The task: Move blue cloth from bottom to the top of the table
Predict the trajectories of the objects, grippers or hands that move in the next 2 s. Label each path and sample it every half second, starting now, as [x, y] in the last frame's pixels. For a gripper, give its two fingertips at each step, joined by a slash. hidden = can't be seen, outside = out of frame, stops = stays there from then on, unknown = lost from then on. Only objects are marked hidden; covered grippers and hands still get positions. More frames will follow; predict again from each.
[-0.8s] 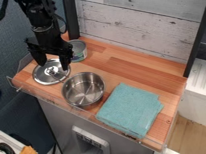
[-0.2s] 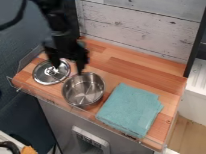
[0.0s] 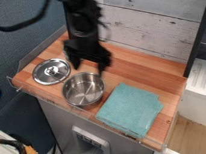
blue cloth: [129, 110] [129, 110] [129, 110] [137, 100] [147, 84]
black gripper: [76, 69]/[100, 76] [111, 91]/[137, 102] [116, 112]/[141, 124] [122, 104]/[146, 113] [132, 86]/[155, 94]

